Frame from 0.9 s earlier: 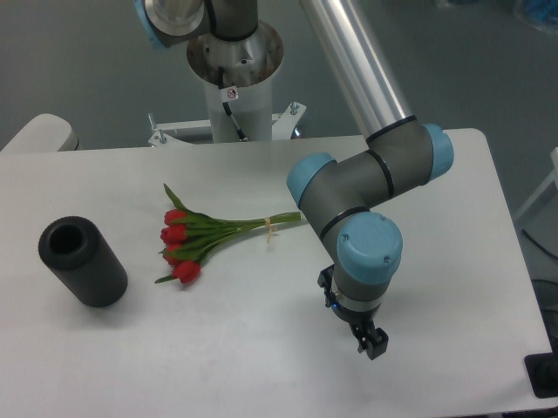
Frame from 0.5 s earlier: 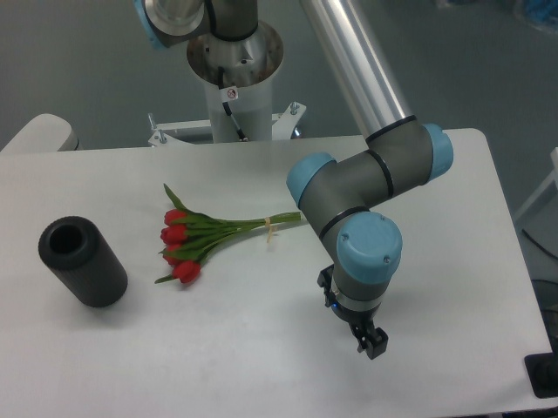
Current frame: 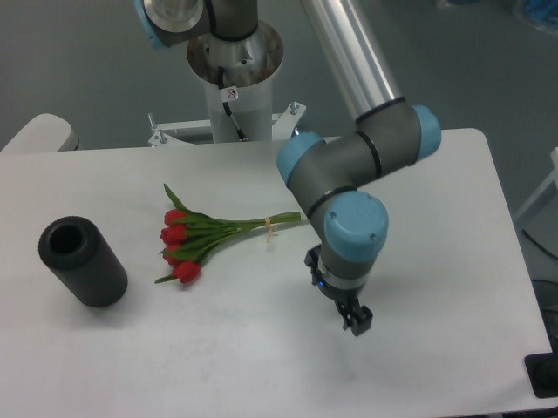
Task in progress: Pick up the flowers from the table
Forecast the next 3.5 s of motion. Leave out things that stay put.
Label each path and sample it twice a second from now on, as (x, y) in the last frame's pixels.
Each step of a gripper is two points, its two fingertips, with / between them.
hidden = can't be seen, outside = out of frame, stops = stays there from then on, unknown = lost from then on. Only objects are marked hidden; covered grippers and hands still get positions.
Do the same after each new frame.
bouquet of red tulips: (223, 233) (223, 233) (223, 232) (223, 231) (223, 231) (237, 245) (254, 267) (265, 284)
gripper: (350, 325)/(322, 284) (314, 279)/(290, 239) (285, 247)/(268, 207) (255, 236)/(240, 197) (239, 234)/(234, 222) (249, 237)/(247, 234) (271, 262)/(271, 262) (291, 293)/(291, 293)

